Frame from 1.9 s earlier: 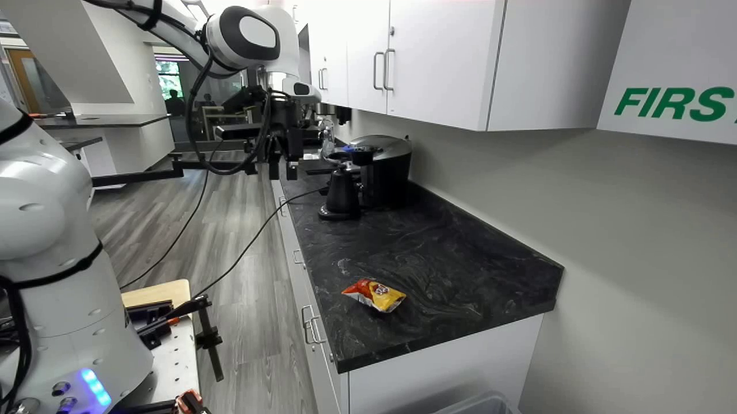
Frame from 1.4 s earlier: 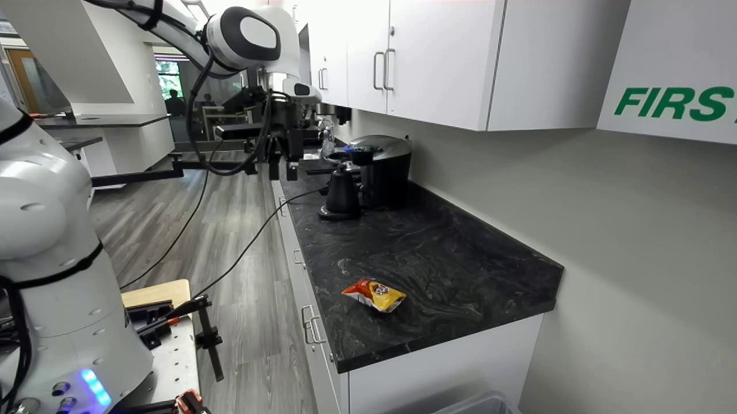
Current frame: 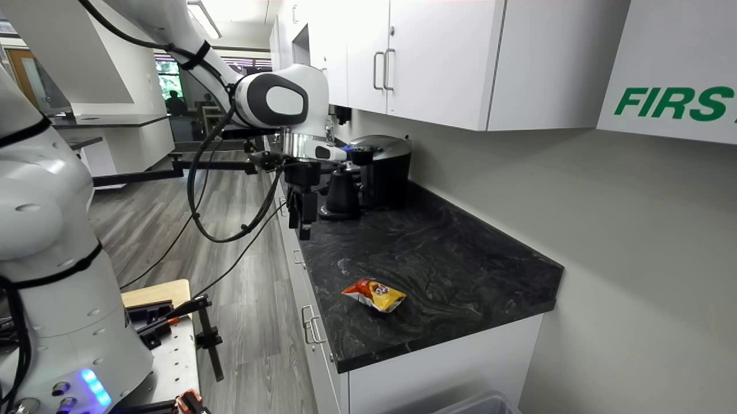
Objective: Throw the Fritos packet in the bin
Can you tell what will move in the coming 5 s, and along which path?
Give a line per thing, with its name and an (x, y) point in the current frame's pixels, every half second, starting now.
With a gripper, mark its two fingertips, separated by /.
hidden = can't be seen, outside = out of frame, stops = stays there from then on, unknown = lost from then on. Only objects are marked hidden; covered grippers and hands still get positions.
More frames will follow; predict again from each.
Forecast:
gripper: (306, 238)/(296, 228) (298, 249)/(288, 238) (298, 252)/(288, 241) (309, 240)/(295, 232) (319, 235)/(305, 228) (345, 239)/(331, 232) (359, 255)/(347, 248) (358, 262)/(347, 254) (359, 263)/(348, 255) (368, 287)/(360, 275) (357, 309)/(353, 292)

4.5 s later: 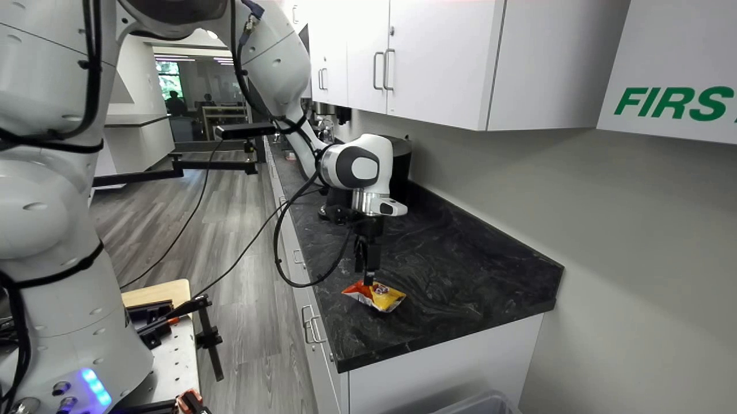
red and yellow Fritos packet: (374, 296) (381, 296) (386, 297) (390, 293) (392, 292) (389, 288) (387, 285) (394, 286) (407, 286) (422, 285) (435, 286)
gripper: (369, 285)/(360, 273) (358, 308)/(354, 292) (364, 301)/(360, 283) (382, 288)/(376, 269) (387, 292)/(383, 275) (386, 290)/(385, 283) (385, 286)/(385, 285) (392, 288)/(392, 288) (402, 276)/(402, 275) (418, 279)/(418, 279) (430, 285)/(430, 285)

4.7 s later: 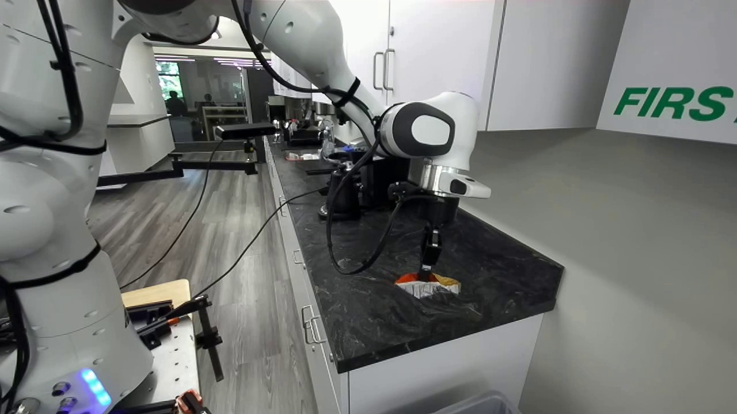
red and yellow Fritos packet: (427, 285) (439, 286) (450, 287) (457, 286) (468, 305) (468, 342) (470, 366) (486, 387) hidden hidden hidden
gripper: (425, 281)/(425, 281) (433, 288)/(433, 287) (444, 282)/(444, 282) (450, 280)/(450, 279) (460, 294)/(460, 294) (457, 333)/(458, 333) (458, 360)/(458, 359) (476, 372)/(476, 371) (489, 391)/(489, 391) (487, 400)/(489, 396) (482, 409)/(493, 390)

